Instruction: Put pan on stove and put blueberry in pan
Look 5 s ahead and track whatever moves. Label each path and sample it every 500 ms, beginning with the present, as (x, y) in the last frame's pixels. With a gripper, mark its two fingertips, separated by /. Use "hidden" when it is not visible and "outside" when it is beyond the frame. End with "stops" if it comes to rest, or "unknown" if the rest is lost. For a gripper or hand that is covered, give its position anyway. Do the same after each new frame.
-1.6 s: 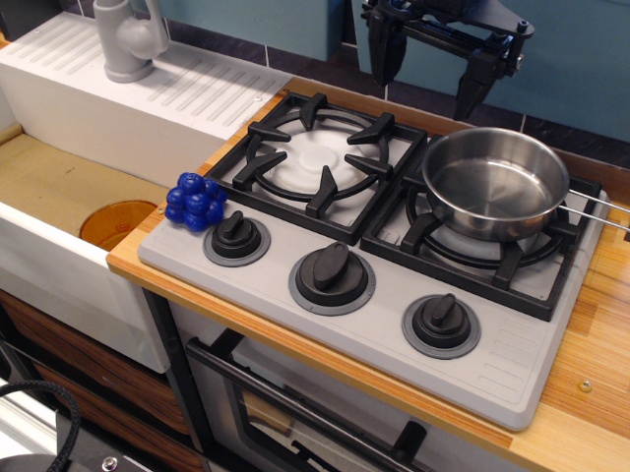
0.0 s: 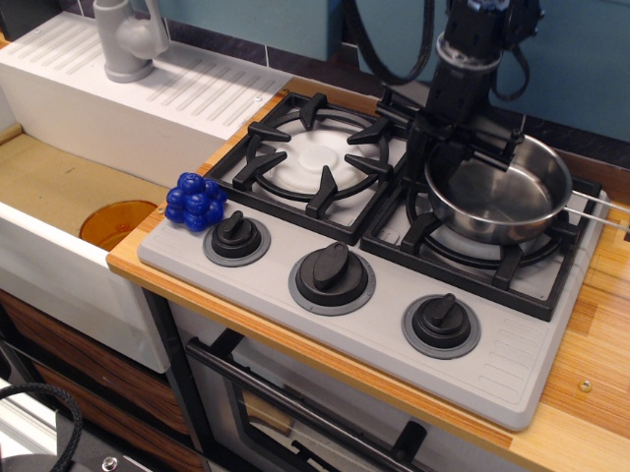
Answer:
silver metal pan: (500, 188) (490, 171) (450, 132) (368, 60) (329, 65) (319, 107) (310, 136) stops
black robot gripper: (415, 175)/(436, 187) (412, 147)/(432, 155) (378, 104)/(398, 107) (301, 38)/(317, 36) (266, 51)/(282, 49) (254, 91)/(271, 100) (245, 124)/(265, 139) (219, 73)/(267, 110) (236, 47)/(282, 84) (180, 66)/(227, 103) (148, 98)/(195, 137)

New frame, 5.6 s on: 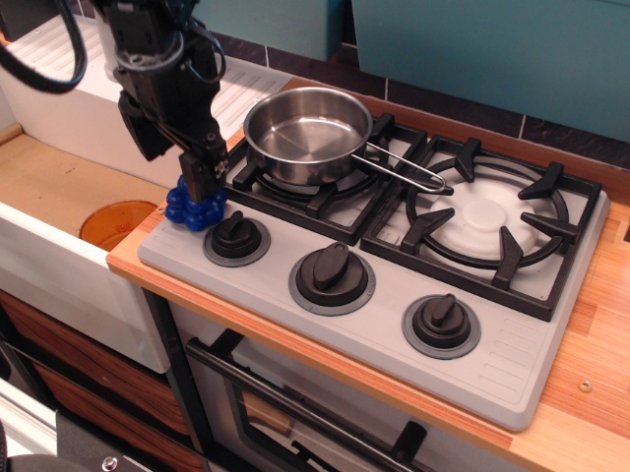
toy blueberry cluster: (196, 202) (194, 202) (189, 199) (186, 194) (187, 191) (179, 170) (180, 124) (223, 82) (268, 67) (300, 100) (319, 132)
black robot gripper: (152, 159)/(199, 203) (158, 171)/(204, 213) (153, 186)/(195, 222) (145, 195)/(185, 223) (145, 193)/(182, 217) (135, 170)/(171, 195) (133, 122)/(170, 148) (178, 79)/(217, 105) (226, 65)/(266, 91) (234, 71)/(283, 101) (232, 76)/(293, 111)

